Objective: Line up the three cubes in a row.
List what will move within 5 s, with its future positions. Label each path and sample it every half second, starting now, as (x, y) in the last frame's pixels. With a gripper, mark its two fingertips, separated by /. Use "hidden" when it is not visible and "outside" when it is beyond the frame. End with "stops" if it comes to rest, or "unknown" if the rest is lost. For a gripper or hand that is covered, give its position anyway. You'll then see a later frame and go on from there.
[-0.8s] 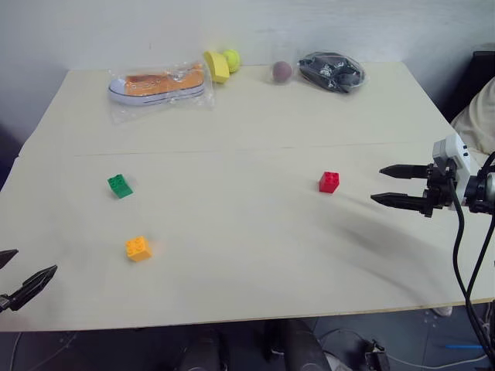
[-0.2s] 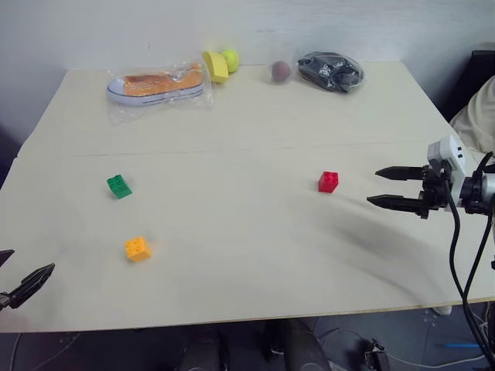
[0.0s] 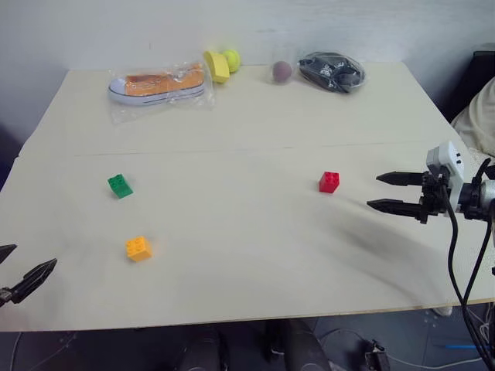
red toy brick: (329, 182) (326, 182) (325, 182) (319, 183) (295, 218) (273, 243) (267, 245) (270, 245) stops
green toy brick: (120, 186) (117, 187) hidden hidden (116, 187) (116, 187) (116, 187) (121, 185) (124, 183) (124, 183) (134, 191)
left gripper: (17, 246)/(57, 259) (126, 210)/(146, 246) (192, 200)/(198, 247) (204, 202)/(208, 250) (202, 213)/(204, 260) (204, 225)/(205, 272) (165, 224)/(175, 264) (94, 230)/(117, 258) (79, 200)/(106, 223) (102, 170)/(124, 192) (126, 175)/(143, 197)
right gripper: (376, 178)/(367, 202) (362, 171)/(336, 181) (341, 170)/(310, 177) (327, 176)/(302, 182) (289, 215)/(283, 227) (259, 240)/(262, 257) (267, 225)/(273, 255) (288, 200)/(296, 242) (294, 190)/(302, 233) (295, 189)/(301, 235) (300, 192)/(304, 238)

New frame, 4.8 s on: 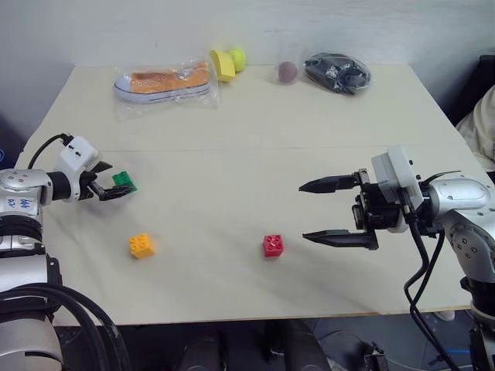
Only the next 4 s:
green toy brick: (124, 183) (150, 202) (176, 220) (213, 240) (223, 247) stops
left gripper: (113, 166)/(133, 188) (145, 188)/(157, 210) (178, 210)/(182, 231) (216, 230)/(218, 252) (226, 233)/(227, 259) (223, 229)/(225, 264) (194, 219)/(199, 251) (174, 228)/(178, 254) (154, 237)/(157, 257)
right gripper: (299, 189)/(302, 235) (302, 196)/(307, 242) (306, 203)/(311, 249) (308, 209)/(311, 253) (308, 212)/(311, 256) (307, 216)/(311, 260) (306, 218)/(311, 262) stops

